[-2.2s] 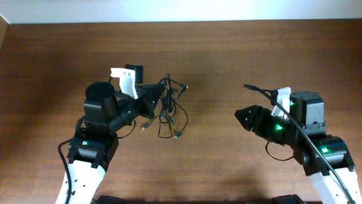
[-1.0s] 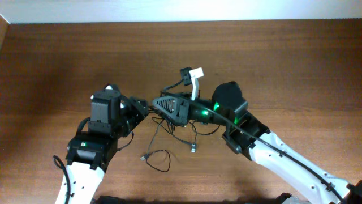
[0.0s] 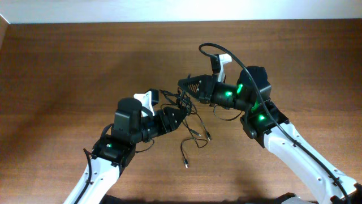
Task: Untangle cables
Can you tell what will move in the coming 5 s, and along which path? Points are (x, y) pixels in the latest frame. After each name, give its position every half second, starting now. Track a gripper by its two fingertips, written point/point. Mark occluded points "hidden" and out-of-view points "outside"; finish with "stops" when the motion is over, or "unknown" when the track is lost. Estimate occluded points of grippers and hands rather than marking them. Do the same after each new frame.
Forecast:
black cable: (182, 107) (179, 109) (178, 111) (181, 111) (184, 111) (189, 113) (196, 119) (204, 125) (207, 129) (203, 127) (201, 125)
thin black cable: (189, 126) (184, 120) (182, 117) (183, 119) (185, 121) (188, 124) (193, 128) (198, 133) (199, 137) (194, 140) (190, 141)
black cable with silver plug: (189, 113) (182, 113) (180, 113) (183, 113) (187, 113) (192, 117) (199, 125) (206, 134) (209, 138) (206, 134) (204, 131)
robot's left gripper: (176, 118)/(186, 113) (190, 121)/(190, 121) (151, 114)/(151, 114) (169, 106)/(169, 106) (178, 118)/(178, 118) (176, 118)/(176, 118) (162, 107)/(170, 105) (154, 120)/(174, 113) (136, 121)/(157, 111) (139, 124)/(160, 114) (172, 121)/(180, 126)
robot's right gripper: (179, 83)/(179, 83) (181, 88)/(181, 88) (230, 101)/(230, 101) (191, 103)/(201, 104) (185, 107)/(196, 98) (214, 84)/(214, 84) (227, 96)/(227, 96) (205, 107)/(228, 108) (184, 111)/(201, 113) (190, 122)/(190, 122) (190, 116)/(190, 116)

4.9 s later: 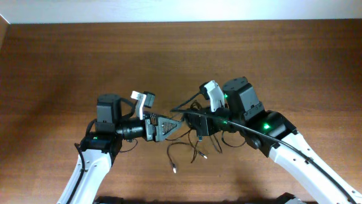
black cable: (201, 126) (204, 122) (204, 119) (183, 120) (181, 111) (188, 117) (183, 120) (176, 116) (184, 117) (188, 121) (187, 123)
thin black cable: (189, 142) (192, 141) (192, 139) (177, 136) (175, 128) (181, 129) (178, 131) (179, 131) (187, 128) (184, 137) (179, 143)
black cable with silver plug: (204, 131) (206, 127) (208, 126) (186, 125) (183, 117) (190, 122) (188, 125) (184, 121) (189, 122) (195, 126) (197, 127)
robot's left gripper: (170, 120)/(180, 125) (178, 117)/(190, 116) (188, 114)/(193, 114) (164, 117)/(164, 117) (168, 111)/(168, 111) (183, 113)/(183, 113) (171, 112)/(171, 112) (162, 113)/(162, 113) (155, 101)/(155, 101) (181, 109)/(184, 110) (151, 126)/(163, 123)
robot's right gripper: (189, 119)/(189, 119) (196, 109)/(196, 109) (193, 110)/(193, 110) (191, 90)/(191, 90) (274, 97)/(279, 102) (206, 101)/(211, 100) (184, 123)/(192, 129) (190, 107)/(190, 107) (241, 116)/(241, 116) (206, 119)/(220, 121) (205, 120)/(222, 122)

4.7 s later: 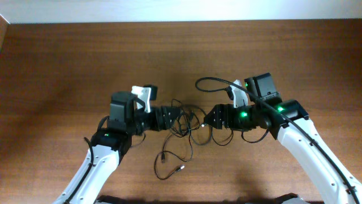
black cable: (188, 124) (187, 123) (186, 122) (183, 119) (189, 114) (177, 112) (173, 111) (174, 118) (178, 119) (195, 111) (182, 116)
thin black cable: (179, 143) (179, 143) (178, 142) (180, 140) (204, 128) (193, 120) (172, 122) (172, 128) (180, 127) (223, 111) (206, 126)
black cable with silver plug: (197, 127) (197, 127) (195, 126) (195, 124) (213, 115) (205, 111) (182, 113) (183, 119) (190, 119) (229, 108) (218, 136)
robot's left gripper: (166, 109)/(180, 110) (155, 121)/(167, 119) (172, 119)/(172, 119) (168, 117)/(168, 117) (154, 114)/(154, 114) (126, 108)/(126, 108) (165, 113)/(165, 113) (166, 121)/(166, 121) (166, 121)/(166, 121) (164, 119)/(164, 119) (158, 102)/(158, 102)
robot's right gripper: (205, 120)/(221, 122) (205, 120)/(222, 122) (205, 123)/(222, 125) (164, 118)/(174, 118) (238, 105)/(238, 105) (269, 116)/(276, 121) (193, 118)/(202, 123) (176, 122)/(185, 124) (182, 128)/(187, 127) (236, 97)/(236, 97) (250, 101)/(261, 104)

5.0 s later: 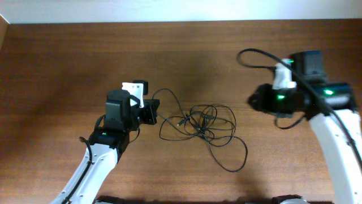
black cable: (182, 116) (175, 116) (169, 114) (126, 116) (134, 108) (145, 98) (136, 87) (107, 63) (45, 34) (57, 76) (63, 88)
thin black cable: (206, 126) (203, 127) (196, 125) (148, 138) (149, 138) (157, 133) (154, 126) (153, 123) stops
black cable with silver plug: (218, 136) (216, 139) (210, 140) (156, 135) (161, 133) (176, 132) (177, 127) stops
robot's left gripper: (158, 102)/(158, 102) (149, 108)/(149, 108) (148, 103)/(148, 103) (103, 77)/(103, 77) (129, 74)/(129, 74) (114, 53)/(114, 53) (109, 51)/(109, 51) (86, 31)/(86, 31) outside (44, 69)/(52, 63) (73, 24)/(105, 13)
robot's right gripper: (250, 101)/(261, 104) (194, 133)/(208, 127) (205, 141)/(207, 138) (274, 109)/(274, 109) (235, 88)/(247, 96) (176, 113)/(195, 103) (186, 121)/(186, 121) (217, 108)/(242, 112) stops

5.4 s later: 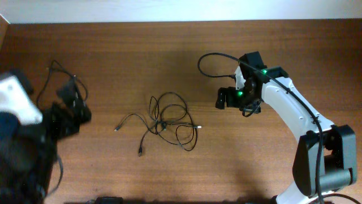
thin black cable: (153, 123) (153, 123) (162, 90) (164, 50) (112, 33) (104, 40) (93, 54) (106, 59) (124, 50) (127, 48) (127, 48)
black cable with silver plug: (177, 126) (177, 126) (178, 93) (156, 103) (150, 107) (150, 107) (150, 107) (150, 107) (150, 107) (150, 107) (108, 127)
robot's left gripper: (34, 94)/(77, 77) (127, 117)/(150, 109) (163, 85)/(163, 85) (150, 6)/(150, 6) outside (112, 40)/(112, 40) outside (96, 7)/(96, 7) (93, 18)/(122, 9) (134, 105)/(150, 85) (102, 109)/(102, 109)

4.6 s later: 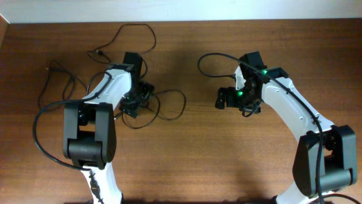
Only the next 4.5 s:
black cable with silver plug: (150, 107) (97, 132) (82, 140) (92, 138) stops
robot's left gripper: (137, 114)/(150, 95) (73, 113)/(73, 113) (69, 136)/(69, 135) (59, 112)/(75, 86) (85, 133)/(119, 125) (85, 165)/(119, 156) (71, 201)/(107, 197) (89, 126)/(119, 122) (109, 123)/(138, 125) (109, 123)/(138, 126)

